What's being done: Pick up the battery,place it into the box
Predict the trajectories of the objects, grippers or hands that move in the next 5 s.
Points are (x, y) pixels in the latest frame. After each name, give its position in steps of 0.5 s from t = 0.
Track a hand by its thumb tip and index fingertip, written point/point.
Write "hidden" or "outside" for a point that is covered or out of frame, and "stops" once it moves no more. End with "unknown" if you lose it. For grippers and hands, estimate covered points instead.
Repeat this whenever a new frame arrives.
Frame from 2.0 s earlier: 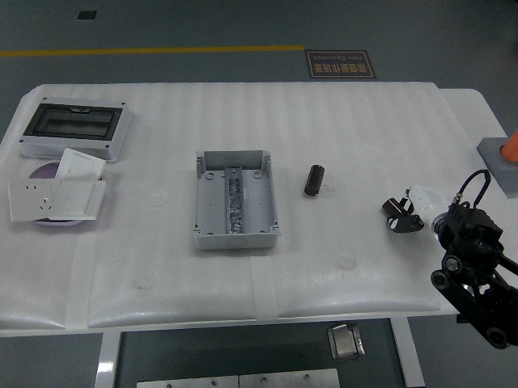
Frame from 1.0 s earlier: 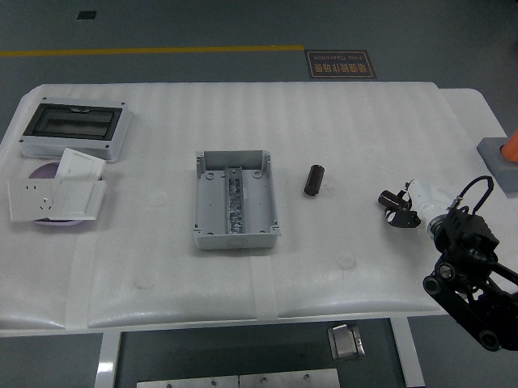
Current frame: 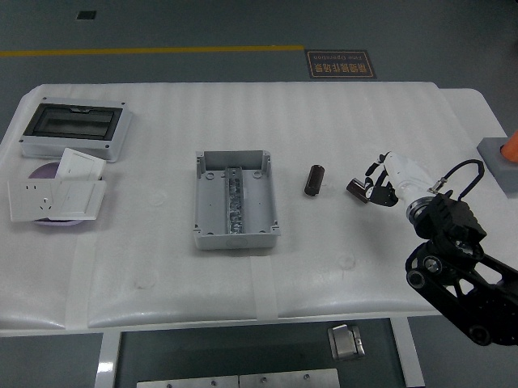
short dark cylindrical battery: (359, 191) (356, 194) (357, 189) (356, 172) (362, 153) stops
white robot hand: (368, 181)/(367, 174) (351, 183)/(351, 174) (340, 203)/(354, 178) (328, 199)/(355, 154) (339, 174)/(369, 137) (339, 153)/(364, 127) (344, 163)/(360, 143) (346, 163)/(356, 146) (361, 158)/(362, 145) (360, 159)/(360, 148) (363, 156)/(367, 143)
human hand: outside outside outside outside outside outside outside outside (96, 65)/(107, 65) (104, 78)/(111, 79) (4, 76)/(12, 69)

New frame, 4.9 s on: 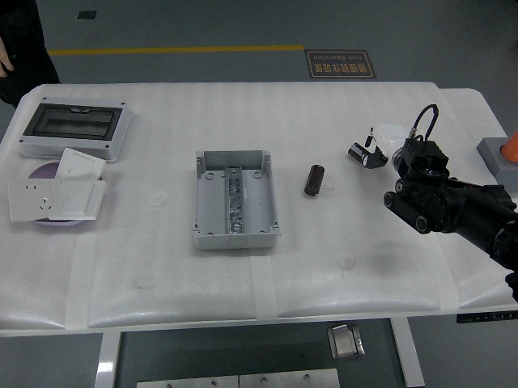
short dark cylindrical battery: (360, 154) (356, 157) (356, 156) (356, 156) (356, 157) (353, 155) (336, 153) (257, 151) (224, 178) (215, 209) (216, 208)
white robot hand: (364, 156)/(366, 146) (356, 158)/(371, 132) (343, 161)/(361, 137) (339, 163)/(357, 143) (347, 165)/(357, 148) (350, 163)/(355, 147) (332, 161)/(337, 144) (255, 161)/(256, 139) (223, 189)/(221, 166) (222, 211)/(217, 150) (278, 178)/(288, 124)

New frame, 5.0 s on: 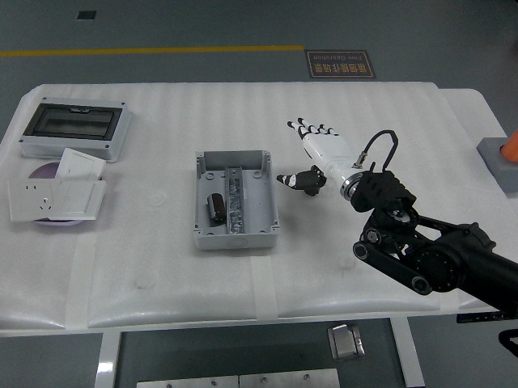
long dark cylindrical battery: (314, 180) (314, 180) (314, 180) (314, 180) (301, 154) (255, 167) (260, 184) stops
white robot hand: (278, 178)/(288, 124) (300, 197)/(308, 146) (304, 197)/(314, 158) (307, 197)/(317, 166) (292, 172)/(305, 137) (246, 186)/(258, 148) (240, 201)/(248, 151) (262, 161)/(283, 105) (319, 137)/(354, 91) (359, 137)/(396, 96) (417, 101)/(464, 64)

